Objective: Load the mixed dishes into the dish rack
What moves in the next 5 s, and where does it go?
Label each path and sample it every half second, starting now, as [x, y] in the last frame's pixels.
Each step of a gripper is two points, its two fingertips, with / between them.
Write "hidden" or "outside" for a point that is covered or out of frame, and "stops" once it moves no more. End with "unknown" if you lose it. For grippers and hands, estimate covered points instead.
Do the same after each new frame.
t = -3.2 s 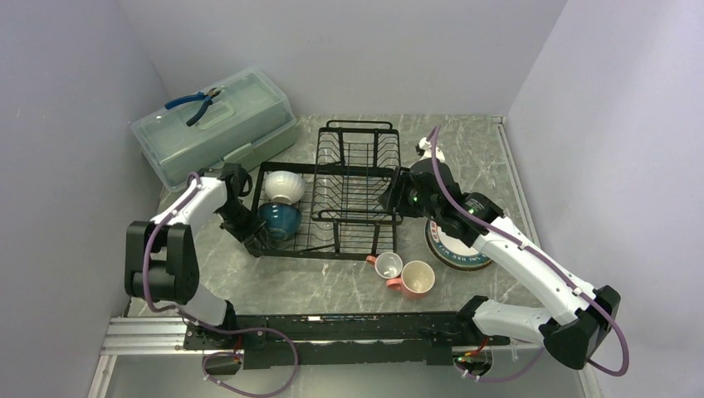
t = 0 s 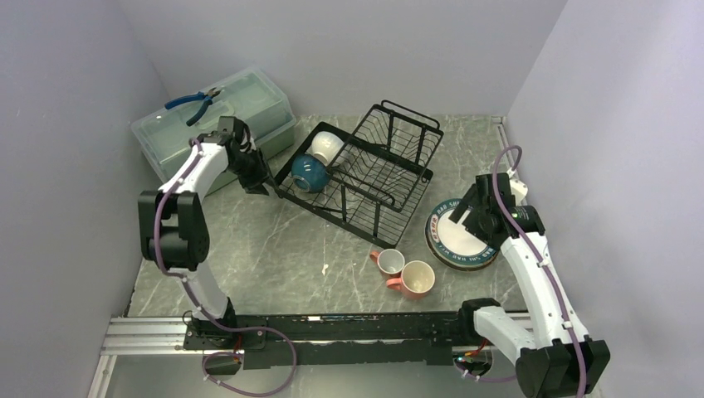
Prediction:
large pink mug: [415, 279] [415, 279] [415, 279] [415, 279] [415, 279] [415, 279] [417, 285] [398, 280] [368, 269] [338, 257] [317, 240]
robot's left gripper: [269, 193]/[278, 188] [275, 199]/[283, 195] [284, 210]/[292, 208] [283, 212]/[291, 209] [283, 212]/[291, 209] [283, 212]/[291, 209] [282, 211]/[290, 209] [280, 210]/[289, 207] [266, 202]/[276, 200] [235, 199]/[248, 196] [216, 209]/[230, 205]
robot's right gripper: [458, 220]/[485, 239] [437, 232]/[459, 246] [408, 256]/[428, 261] [399, 276]/[416, 277] [398, 283]/[411, 281] [401, 290]/[409, 287] [405, 288]/[407, 287] [396, 292]/[397, 291] [365, 285]/[367, 284] [331, 263]/[332, 262] [299, 246]/[300, 245]

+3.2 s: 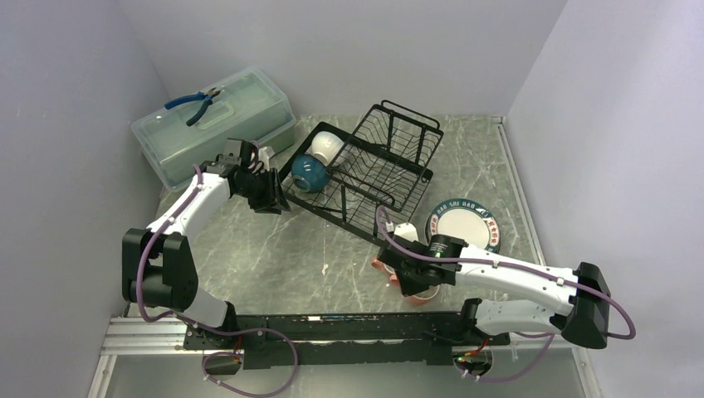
large pink mug: [418, 287] [389, 276] [359, 266] [327, 248] [313, 237] [304, 232] [300, 229] stops
robot's left gripper: [281, 211]/[290, 209] [278, 208]/[287, 205] [259, 200]/[270, 198] [228, 202]/[241, 198] [211, 210]/[225, 206] stops
robot's right gripper: [406, 289]/[408, 289] [386, 292]/[387, 291] [353, 279]/[354, 278] [317, 255]/[319, 253] [297, 242]/[298, 241] [295, 237]/[296, 236] [289, 234]/[293, 231] [286, 229]/[297, 221] [323, 234]/[336, 224] [365, 259]/[379, 250] [378, 273]/[392, 264]

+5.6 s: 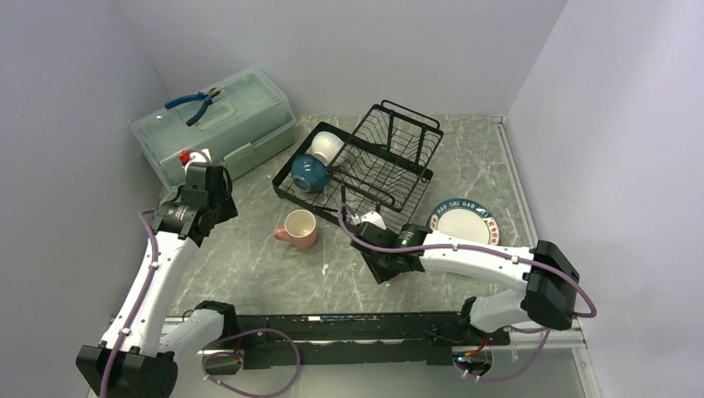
small pink mug with white inside: [394, 264] [392, 263] [364, 251] [333, 255] [325, 256] [320, 259] stops
robot's left gripper: [213, 213]/[228, 208] [213, 213]/[228, 208] [213, 213]/[229, 208] [214, 213]/[230, 208] [215, 213]/[231, 208] [215, 213]/[230, 208] [215, 213]/[231, 208] [218, 213]/[233, 209] [226, 214]/[243, 210] [237, 212]/[255, 210] [253, 216]/[271, 216]
robot's right gripper: [379, 275]/[389, 269] [382, 270]/[382, 269] [353, 255]/[353, 255] [323, 257]/[323, 256] [316, 259]/[316, 259] [311, 264]/[318, 258] [321, 251]/[337, 240] [391, 252]/[413, 247] [446, 232]/[472, 239] [483, 210]/[506, 226] [490, 223]/[511, 241]

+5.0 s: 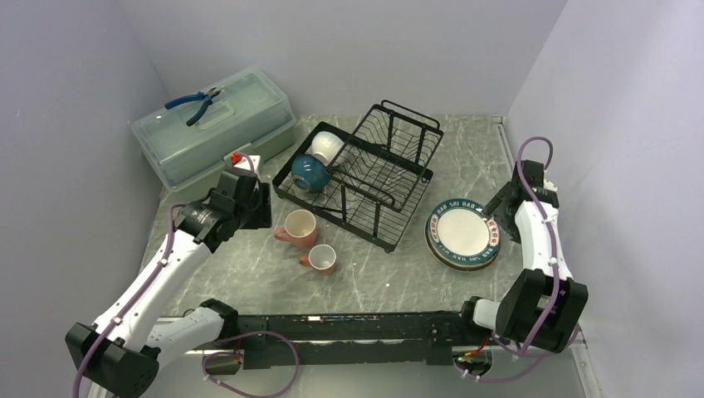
robot's left gripper: [251, 215]/[269, 215] [269, 221]/[286, 223] [283, 228]/[297, 231] [284, 230]/[298, 232] [283, 229]/[297, 232] [283, 229]/[298, 232] [284, 230]/[298, 234] [284, 230]/[298, 234] [285, 232]/[299, 236] [288, 234]/[302, 238] [292, 237]/[307, 244]
robot's right gripper: [491, 220]/[513, 238] [482, 233]/[500, 250] [482, 243]/[492, 252] [486, 242]/[486, 242] [483, 234]/[489, 241] [478, 239]/[489, 252] [475, 240]/[486, 253] [468, 240]/[479, 253] [459, 228]/[470, 240] [475, 228]/[489, 242] [467, 246]/[481, 261]

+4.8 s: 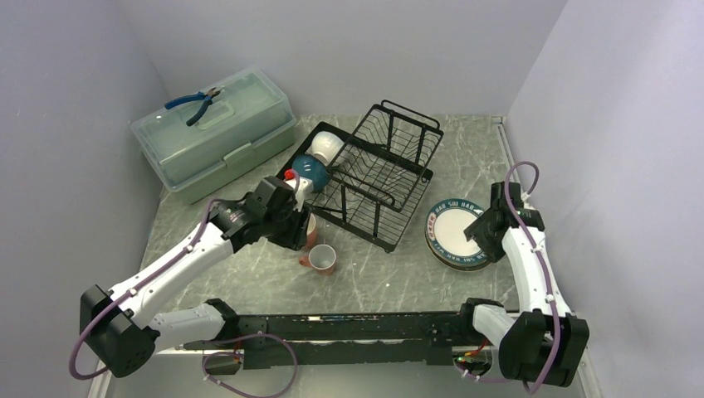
white plate with lettered green rim: [462, 232] [462, 232] [461, 230] [460, 227] [458, 223] stops
robot's right gripper: [471, 240]/[485, 256] [465, 248]/[479, 263] [464, 248]/[477, 263] [464, 249]/[475, 263] [469, 250]/[472, 254] [465, 247]/[471, 256] [464, 242]/[468, 253] [463, 239]/[465, 250] [460, 241]/[461, 247] [462, 246]/[463, 248] [470, 246]/[471, 248]

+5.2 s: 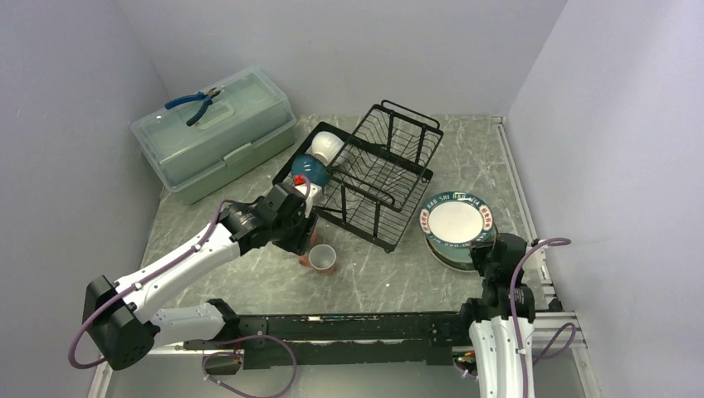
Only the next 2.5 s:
white plate with lettered green rim: [456, 220] [463, 214] [487, 182] [460, 153] [427, 125] [380, 129]
robot's left gripper: [293, 239]/[308, 246] [293, 237]/[308, 244] [303, 217]/[318, 224] [309, 186]/[324, 189] [318, 162]/[327, 160] [321, 147]/[329, 144]
robot's right gripper: [474, 243]/[475, 245] [485, 235]/[485, 236] [511, 205]/[512, 206] [510, 165]/[511, 166] [467, 135]/[468, 136] [419, 126]/[420, 127]

